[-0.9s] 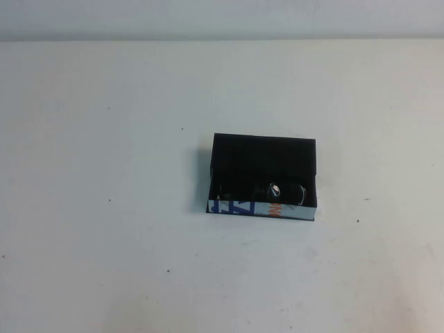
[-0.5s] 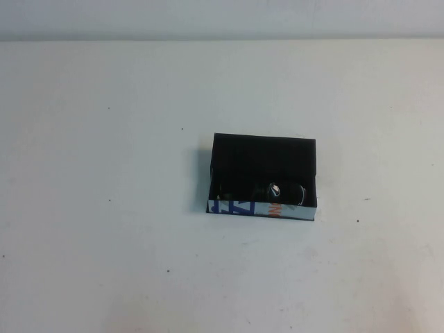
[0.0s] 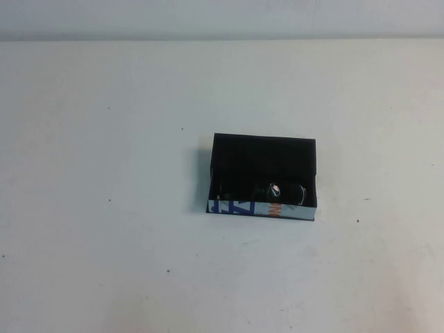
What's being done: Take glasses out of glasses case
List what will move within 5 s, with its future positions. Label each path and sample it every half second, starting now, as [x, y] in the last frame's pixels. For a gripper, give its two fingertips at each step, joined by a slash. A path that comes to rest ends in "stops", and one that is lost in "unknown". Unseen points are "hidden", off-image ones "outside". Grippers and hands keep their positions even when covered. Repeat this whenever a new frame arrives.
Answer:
black-framed glasses: [262, 193] [262, 193] [262, 193] [262, 193] [263, 200] [264, 202] [266, 196] [268, 188] [271, 180] [362, 157] [387, 253]
black glasses case with printed front: [263, 176] [263, 176] [263, 176] [263, 176] [265, 183] [265, 185] [266, 184] [266, 183] [267, 182] [265, 173] [265, 173]
robot's right gripper: outside outside outside outside [342, 178]/[342, 178] [279, 184]/[279, 181] [269, 201]/[270, 182] [259, 206]/[261, 188] [268, 182]/[269, 179] [357, 152]/[361, 152] [387, 245]/[391, 246]

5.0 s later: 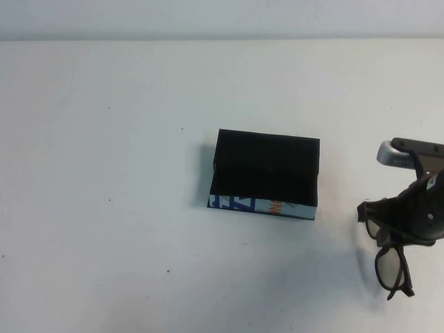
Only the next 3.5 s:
black-framed glasses: [387, 253] [373, 246] stops
robot's right gripper: [387, 245]/[391, 246] [381, 235]/[397, 237] [415, 176]/[426, 177] outside outside outside stops

